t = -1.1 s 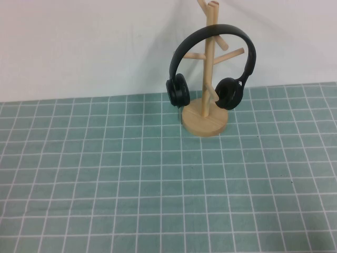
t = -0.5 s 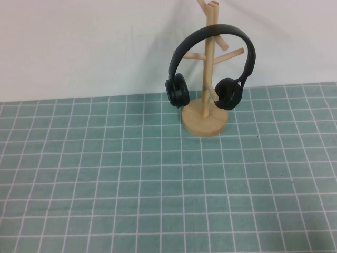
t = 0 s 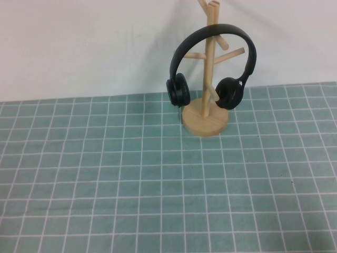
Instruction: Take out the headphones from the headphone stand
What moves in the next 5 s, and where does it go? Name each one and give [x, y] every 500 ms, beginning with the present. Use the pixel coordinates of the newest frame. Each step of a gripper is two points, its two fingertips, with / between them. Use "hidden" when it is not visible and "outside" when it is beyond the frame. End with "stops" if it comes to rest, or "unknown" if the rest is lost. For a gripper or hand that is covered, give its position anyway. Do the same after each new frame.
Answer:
black headphones: [212, 67] [212, 67] [212, 67] [212, 67] [212, 67] [212, 67] [217, 63] [221, 60] [216, 84] [194, 150] [172, 216]
robot's right gripper: outside outside outside outside [277, 87]/[289, 76] [244, 51]/[264, 27] [235, 37]/[250, 14] [238, 29]/[242, 22] [253, 21]/[255, 18] [243, 126]/[246, 125] [209, 196]/[211, 195]

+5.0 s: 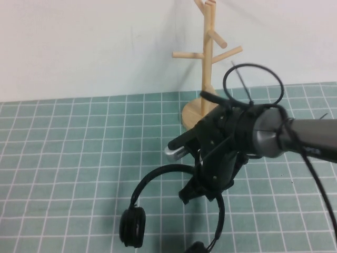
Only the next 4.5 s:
black headphones: [172, 216] [161, 200] stops
robot's right gripper: [209, 196]/[211, 195] [196, 175]/[200, 173] [206, 166]/[216, 161] [281, 174]/[281, 174] [307, 155]/[307, 155] outside outside outside outside outside

